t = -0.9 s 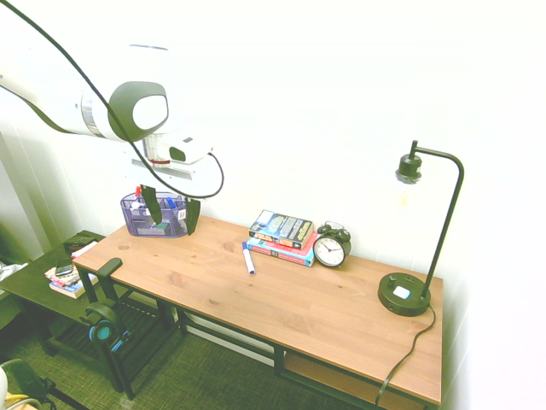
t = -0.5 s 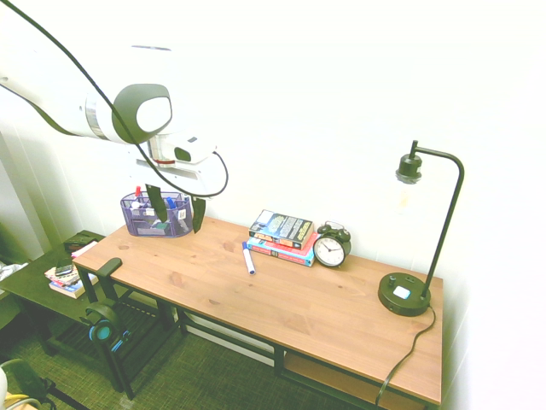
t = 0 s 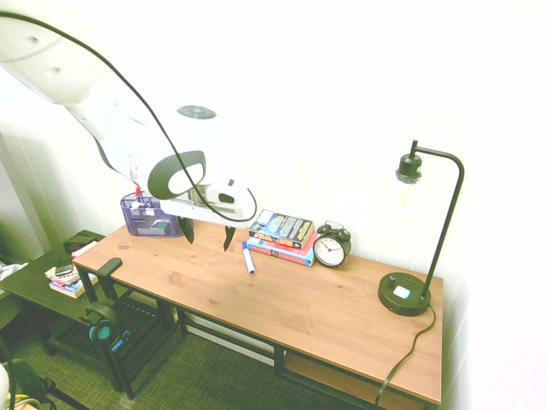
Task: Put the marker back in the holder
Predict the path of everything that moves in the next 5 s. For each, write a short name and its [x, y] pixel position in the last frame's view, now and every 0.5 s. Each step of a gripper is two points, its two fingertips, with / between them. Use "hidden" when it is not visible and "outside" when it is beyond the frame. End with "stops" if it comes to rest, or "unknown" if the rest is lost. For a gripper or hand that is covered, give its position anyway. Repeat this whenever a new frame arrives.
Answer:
blue-capped white marker: [248, 258] [248, 258] [248, 258] [248, 258] [247, 258] [240, 260] [219, 242] [164, 190] [113, 176] [77, 202] [94, 198]
gripper: [229, 248]/[198, 242] [256, 250]/[228, 246] [260, 253]/[232, 248] [259, 264]/[232, 258] [255, 264]/[238, 261] [250, 265]/[243, 264] [222, 243]/[218, 242] [157, 184]/[154, 182] [106, 174]/[103, 173] [73, 203]/[70, 202] [98, 190]/[96, 188]

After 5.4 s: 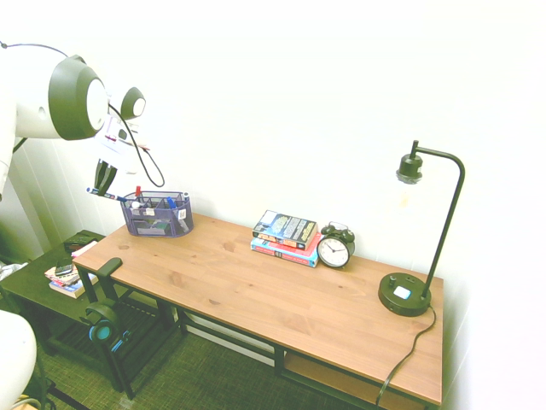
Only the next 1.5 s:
blue-capped white marker: [107, 195] [113, 200] [117, 198] [119, 197]
gripper: [103, 193]/[101, 191] [110, 198]/[108, 197] [115, 190]/[114, 189] [122, 191]/[120, 189]

